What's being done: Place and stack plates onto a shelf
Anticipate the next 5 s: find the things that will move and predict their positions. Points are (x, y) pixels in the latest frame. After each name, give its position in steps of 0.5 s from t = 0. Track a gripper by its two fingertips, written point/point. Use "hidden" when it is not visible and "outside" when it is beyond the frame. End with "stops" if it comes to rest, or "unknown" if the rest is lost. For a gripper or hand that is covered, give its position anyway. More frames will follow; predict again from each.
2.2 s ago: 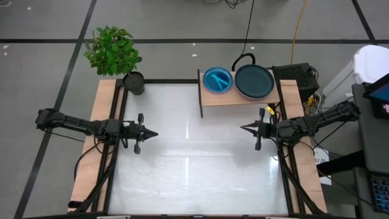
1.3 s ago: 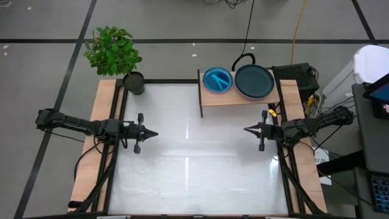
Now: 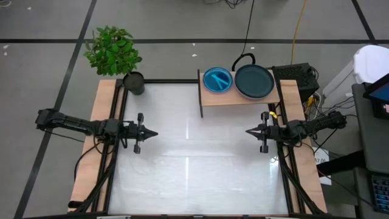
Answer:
robot's left gripper: (158, 135)/(158, 135) (158, 134)/(158, 135) (158, 134)/(158, 134) (158, 134)/(158, 134) (157, 134)/(157, 134) (155, 138)/(155, 138) (152, 139)/(152, 139) (151, 133)/(151, 133) (152, 129)/(152, 129) stops

